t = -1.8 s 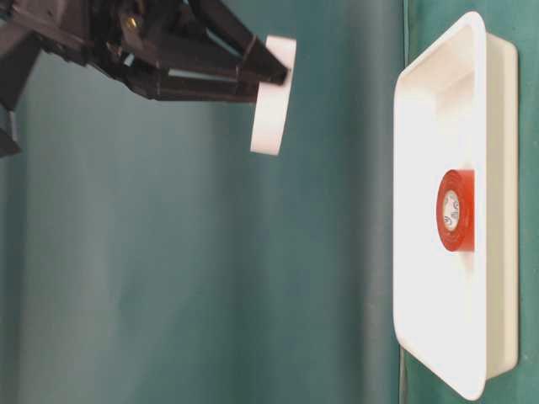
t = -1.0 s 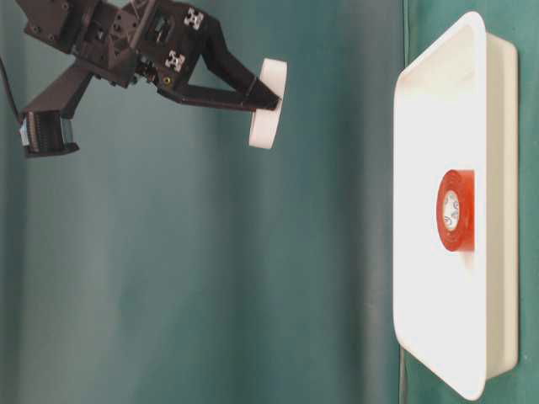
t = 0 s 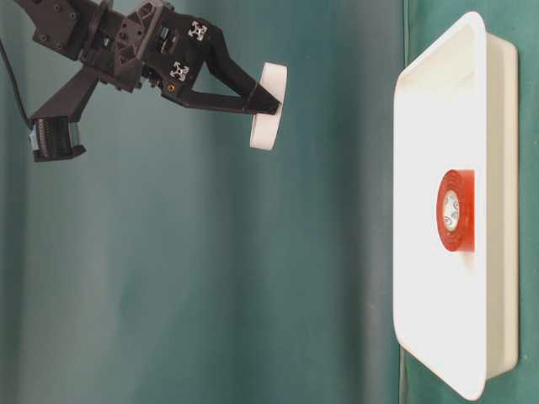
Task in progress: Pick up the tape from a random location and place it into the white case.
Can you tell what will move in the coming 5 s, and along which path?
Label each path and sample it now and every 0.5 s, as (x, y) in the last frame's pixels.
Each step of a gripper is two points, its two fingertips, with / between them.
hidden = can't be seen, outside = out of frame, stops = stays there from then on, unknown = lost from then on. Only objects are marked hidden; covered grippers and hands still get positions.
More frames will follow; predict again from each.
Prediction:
white tape roll: (269, 106) (277, 110) (315, 126) (409, 128) (436, 126) (452, 125) stops
right gripper: (278, 109)/(274, 108) (286, 112)/(282, 111) (326, 129)/(320, 128) (426, 130)/(417, 130) (456, 130)/(447, 129) (461, 129)/(451, 130) (400, 133)/(393, 132) (289, 120)/(284, 122) (288, 120)/(282, 124) (291, 137)/(269, 149) (247, 56)/(234, 69)

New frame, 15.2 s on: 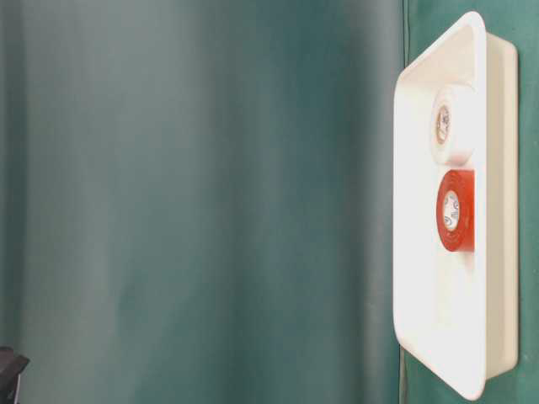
yellow tape roll: hidden hidden hidden hidden hidden (279, 384) (279, 324) (277, 297) (279, 297) (281, 298) (284, 298)
left gripper: outside outside outside outside outside (278, 384)/(275, 391) (278, 325)/(275, 334) (276, 298)/(274, 307) (278, 298)/(276, 307) (281, 298)/(278, 308) (283, 299)/(280, 308)

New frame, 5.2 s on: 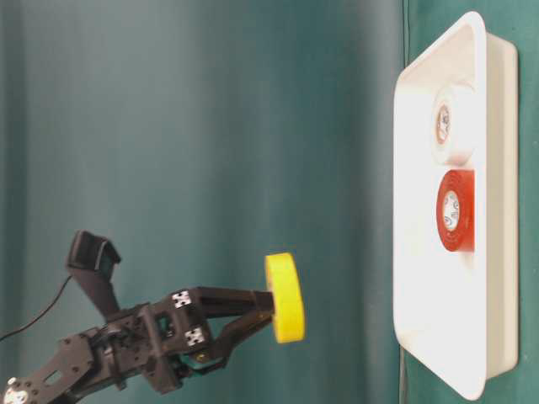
yellow tape roll: (285, 298) (372, 290) (432, 292) (456, 295) stops
left gripper: (284, 299)/(281, 308) (371, 293)/(366, 299) (432, 294)/(425, 298) (443, 291)/(435, 295) (397, 279)/(389, 286) (296, 267)/(286, 282) (267, 257)/(262, 266) (239, 239)/(248, 251) (199, 271)/(208, 286) outside outside

